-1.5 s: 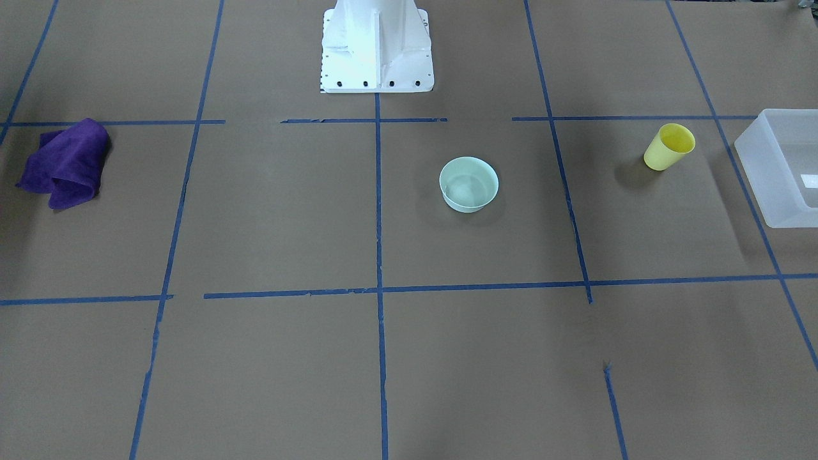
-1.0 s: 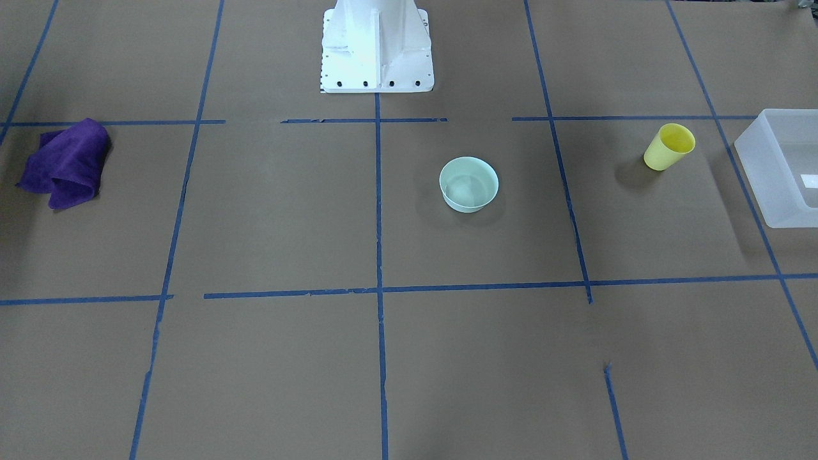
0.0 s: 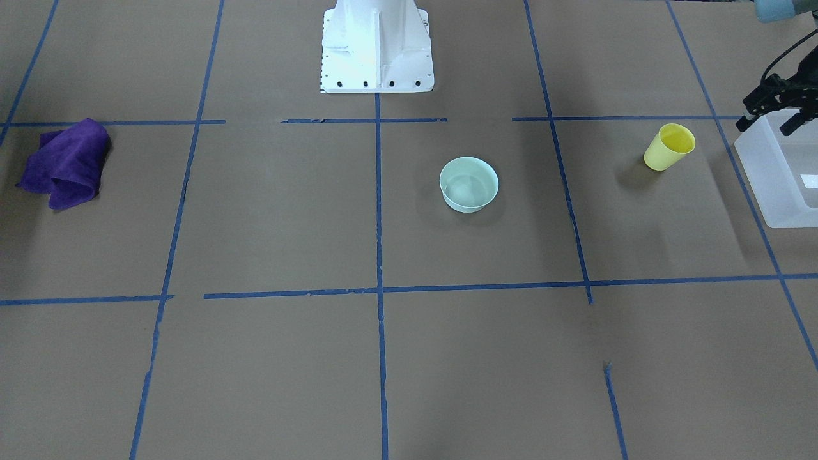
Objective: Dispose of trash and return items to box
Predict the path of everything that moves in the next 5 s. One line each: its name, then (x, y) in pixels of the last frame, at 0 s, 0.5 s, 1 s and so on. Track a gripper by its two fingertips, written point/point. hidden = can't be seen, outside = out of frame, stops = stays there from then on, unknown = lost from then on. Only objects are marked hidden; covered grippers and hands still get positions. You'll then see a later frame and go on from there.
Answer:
yellow cup: (668, 147) (668, 147) (668, 147) (668, 147) (668, 147) (668, 147) (668, 146) (667, 144) (663, 140) (670, 138) (699, 141)
robot's left gripper: (780, 133)/(739, 129) (742, 134)/(706, 131) (718, 140)/(682, 139) (712, 148)/(677, 149) (709, 147)/(673, 146) (710, 139)/(674, 136) (704, 139)/(670, 136) (683, 144)/(679, 144) (677, 141)/(676, 140) (672, 134)/(671, 134) (680, 133)/(678, 133)

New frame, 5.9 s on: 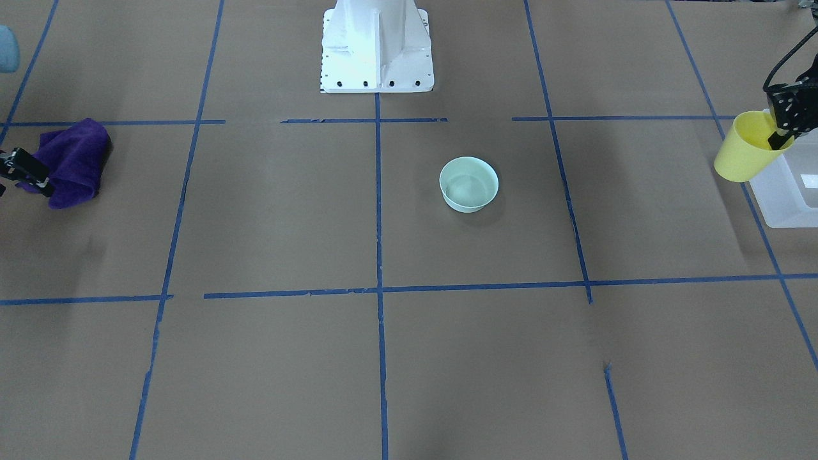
yellow cup: (750, 146) hidden hidden hidden hidden hidden hidden (815, 160) (806, 159) (800, 160) (798, 163)
purple cloth: (67, 164) (67, 164) (67, 164) (64, 161) (59, 157) (54, 152) (42, 147) (21, 140) (7, 128) hidden hidden
robot's left gripper: (775, 147)/(773, 147) outside outside outside outside outside outside outside outside outside/(811, 162) outside/(809, 160)
robot's right gripper: (50, 194)/(4, 194) (89, 183)/(44, 183) (95, 163)/(51, 163) (92, 159)/(58, 159) (83, 156)/(80, 157) (74, 148)/(70, 148) (41, 133)/(37, 133) (15, 130)/(12, 130) outside outside outside

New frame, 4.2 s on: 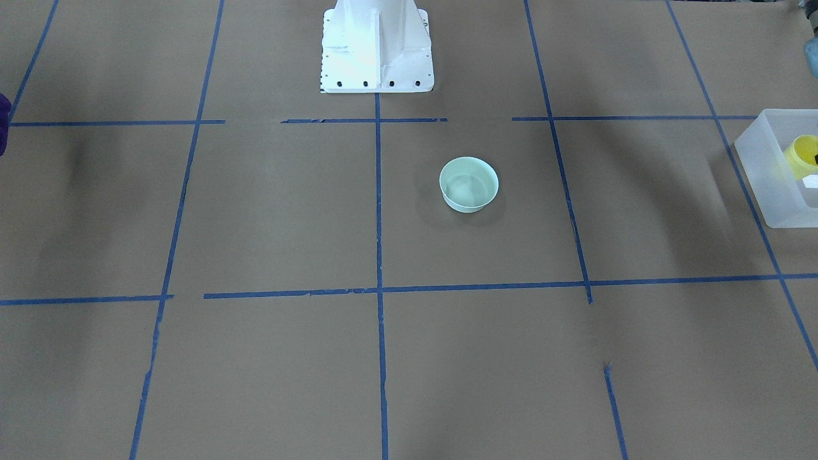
robot's left gripper: outside/(817, 161) outside/(806, 162) outside outside outside/(789, 168) (719, 180)/(675, 175) (649, 167)/(610, 164) (561, 165)/(524, 165) (508, 173)/(473, 178) (504, 179)/(474, 184) (491, 183)/(486, 184)

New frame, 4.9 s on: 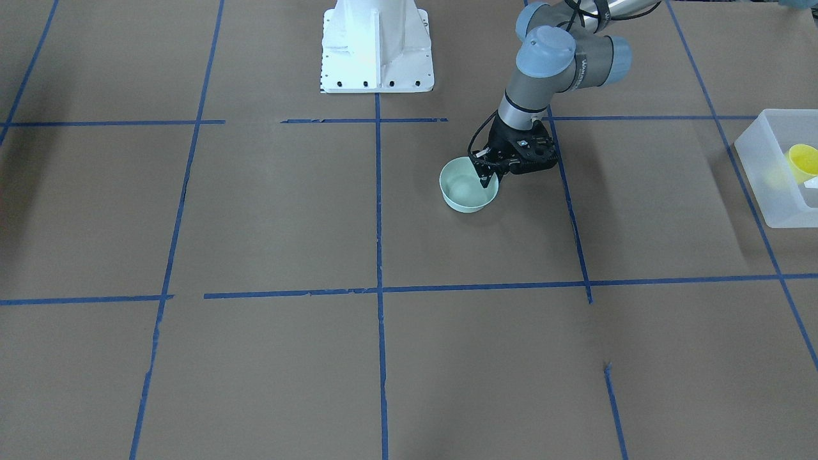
pale green bowl: (469, 184) (495, 185) (521, 185) hidden hidden hidden hidden hidden hidden hidden hidden
robot's left gripper: (498, 182)/(480, 185) (490, 180)/(489, 180) (537, 182)/(535, 182) (643, 198)/(642, 198) (777, 199)/(775, 199) outside outside outside outside outside outside

